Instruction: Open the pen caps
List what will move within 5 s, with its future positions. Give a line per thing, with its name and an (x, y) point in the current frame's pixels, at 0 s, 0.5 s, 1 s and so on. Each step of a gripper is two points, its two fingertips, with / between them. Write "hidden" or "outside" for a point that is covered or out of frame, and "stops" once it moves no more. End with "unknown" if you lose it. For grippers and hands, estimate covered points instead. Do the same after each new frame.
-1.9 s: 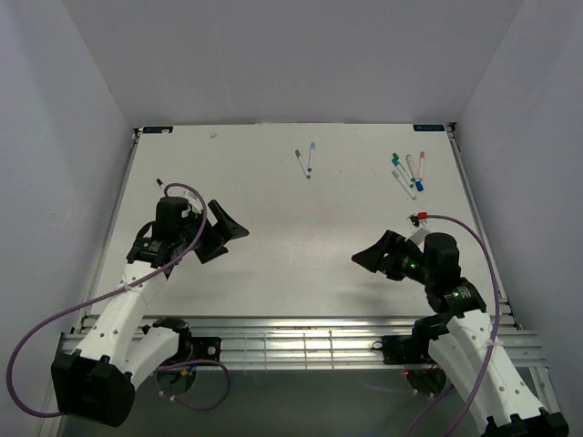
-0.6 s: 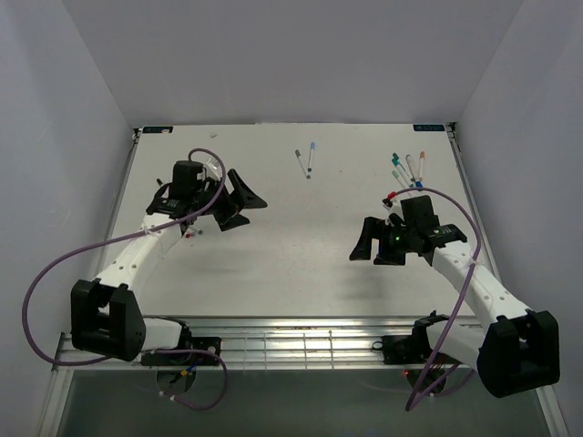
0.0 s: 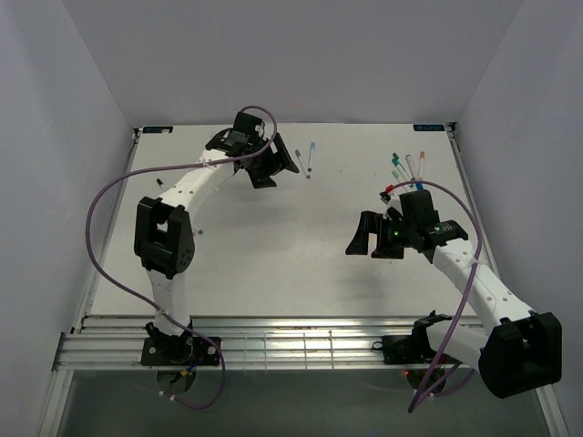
white marker with grey end: (302, 165) (302, 165) (302, 165) (302, 165) hidden hidden hidden (294, 183) (289, 223) (281, 232) (277, 233)
grey pen cap: (298, 154) (298, 154) (298, 154) (298, 154) hidden hidden hidden (287, 172) (278, 211) (270, 219) (267, 219)
robot's left gripper: (277, 185)/(298, 172) (263, 188)/(285, 177) (236, 204)/(260, 194) (237, 210)/(260, 201) (237, 213)/(260, 204) (236, 216)/(258, 206) (233, 219)/(255, 209) (234, 221)/(254, 211) (254, 219)/(270, 208) (263, 225)/(275, 212) (268, 222)/(275, 212)
robot's right gripper: (347, 251)/(370, 255) (341, 232)/(364, 235) (315, 197)/(332, 197) (300, 182)/(317, 180) (299, 177)/(313, 175) (296, 176)/(306, 174) (302, 175)/(304, 175) (300, 198)/(301, 197) (298, 232)/(300, 232) (288, 241)/(290, 240) (284, 243)/(285, 242)

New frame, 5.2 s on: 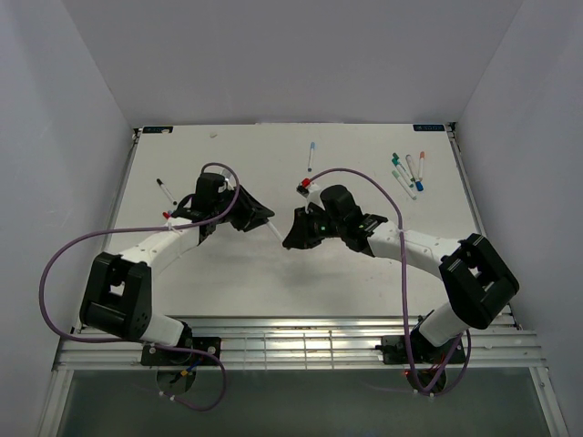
white marker with grey end: (276, 233) (276, 233) (274, 233) (272, 234) (281, 234) (306, 231) (322, 227) (316, 220) (311, 220) stops
robot's left gripper: (268, 220)/(273, 213) (269, 219)/(271, 216) (267, 220)/(269, 217) (263, 219)/(266, 217) (255, 210)/(257, 208) (241, 196)/(243, 193) (266, 231)/(268, 229) (279, 228)/(282, 227) (278, 225)/(281, 224) (269, 226)/(277, 224) (263, 226)/(278, 223)
robot's right gripper: (283, 243)/(285, 242) (278, 240)/(285, 237) (270, 238)/(271, 237) (272, 235)/(274, 234) (267, 244)/(268, 243) (282, 252)/(284, 251) (325, 236)/(327, 236) (313, 225)/(315, 225) (306, 219)/(309, 219) (306, 218)/(312, 217) (302, 217)/(314, 216)

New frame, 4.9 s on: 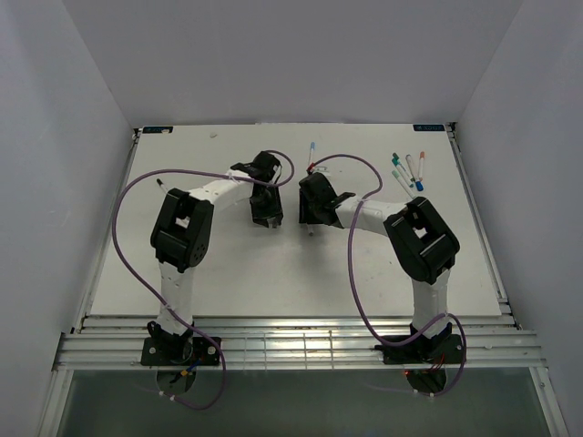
white marker with light blue end: (311, 157) hidden (311, 157) hidden (312, 159) (318, 174) (323, 189) (316, 212) (309, 216) (316, 223) (303, 225)
light blue pen cap: (312, 146) hidden hidden hidden hidden hidden (317, 175) (308, 197) (302, 199) (308, 207) (295, 211)
robot's left gripper: (267, 226)/(279, 223) (255, 226)/(275, 222) (256, 202)/(277, 198) (258, 199)/(279, 195) (257, 199)/(279, 194) (262, 201)/(283, 196) (272, 207)/(291, 198) (282, 216)/(299, 205) (288, 219)/(304, 208) (280, 210)/(297, 199) (287, 209)/(302, 198)
robot's right gripper: (303, 217)/(313, 217) (298, 202)/(316, 201) (301, 164)/(318, 164) (305, 169)/(317, 168) (311, 165)/(314, 165) (320, 166)/(320, 166) (327, 203)/(327, 203) (319, 222)/(320, 222) (313, 225)/(314, 225) (321, 230)/(321, 230) (307, 233)/(307, 233)

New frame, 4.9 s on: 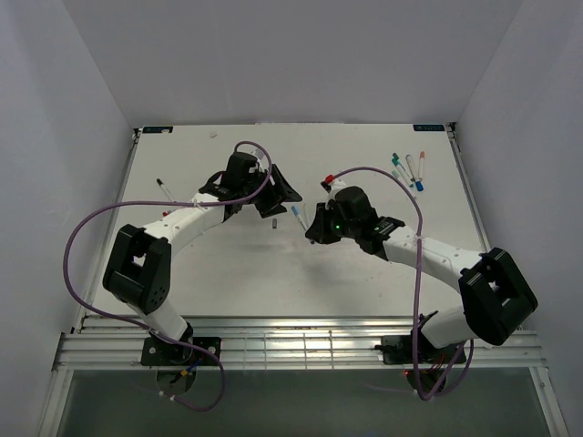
white marker with light blue end: (303, 225) (299, 226) (295, 224) (293, 225) (292, 227) (292, 230) (292, 241) (310, 228) (326, 224) (323, 221) (321, 222)
light blue pen cap: (295, 210) (291, 212) (288, 211) hidden hidden hidden hidden hidden hidden (267, 222) (267, 222)
robot's left gripper: (287, 209)/(301, 199) (289, 212)/(300, 204) (293, 210)/(296, 207) (292, 210)/(294, 209) (291, 212)/(293, 211) (286, 214)/(288, 213) (276, 201)/(278, 200) (267, 219)/(269, 218) (264, 228)/(267, 227) (264, 225)/(268, 224) (263, 225)/(272, 222)
robot's right gripper: (307, 234)/(308, 233) (303, 234)/(303, 234) (299, 231)/(299, 231) (288, 224)/(294, 223) (285, 223)/(287, 222) (286, 224)/(288, 223) (284, 240)/(285, 239) (308, 217)/(310, 217) (320, 219)/(322, 219) stops

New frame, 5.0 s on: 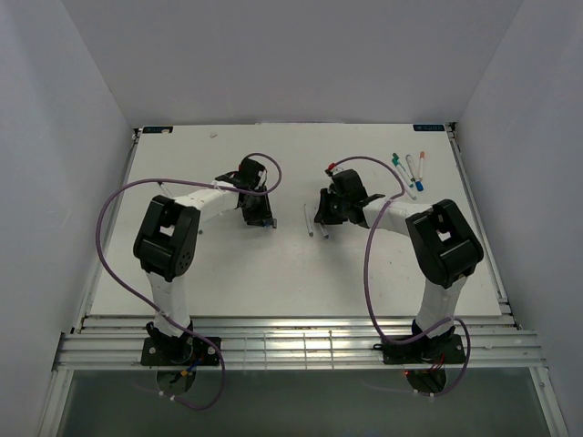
white marker with pale green cap: (404, 185) (404, 185) (404, 185) hidden (404, 185) (404, 185) (404, 185) (403, 184) (375, 193) (312, 214) (298, 221)
robot's left gripper: (263, 225)/(272, 222) (258, 231)/(270, 228) (262, 220)/(276, 216) (266, 211)/(279, 208) (273, 220)/(285, 217) (276, 221)/(288, 217) (278, 223)/(290, 219) (278, 224)/(290, 220) (276, 224)/(288, 219) (278, 214)/(290, 207) (279, 215)/(291, 207)
robot's right gripper: (317, 219)/(319, 219) (314, 215)/(316, 215) (311, 211)/(319, 211) (344, 173)/(362, 174) (390, 178)/(412, 181) (394, 191)/(415, 193) (395, 192)/(414, 193) (396, 191)/(403, 191) (374, 199)/(375, 199) (312, 223)/(312, 223) (301, 227)/(301, 227)

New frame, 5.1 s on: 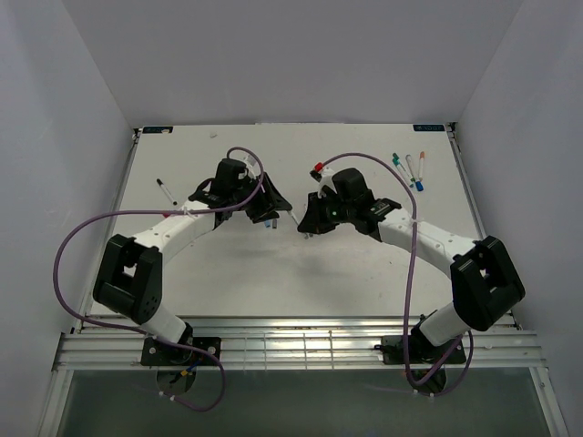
white marker with pale green cap: (297, 222) (292, 224) (289, 226) (285, 223) hidden (283, 226) hidden hidden (282, 244) (277, 226) (271, 224)
robot's left gripper: (279, 215)/(292, 207) (284, 212)/(290, 208) (288, 209)/(290, 208) (285, 208)/(288, 206) (283, 209)/(286, 207) (283, 205)/(286, 203) (267, 196)/(270, 194) (269, 207)/(271, 205) (246, 188)/(250, 182) (248, 213)/(262, 199) (258, 211)/(267, 203)
robot's right gripper: (299, 228)/(300, 227) (293, 229)/(294, 229) (289, 231)/(293, 230) (282, 224)/(283, 224) (287, 223)/(289, 222) (278, 225)/(279, 225) (268, 216)/(271, 215) (276, 228)/(278, 227) (280, 250)/(282, 249) (272, 225)/(274, 224) (268, 225)/(270, 225)

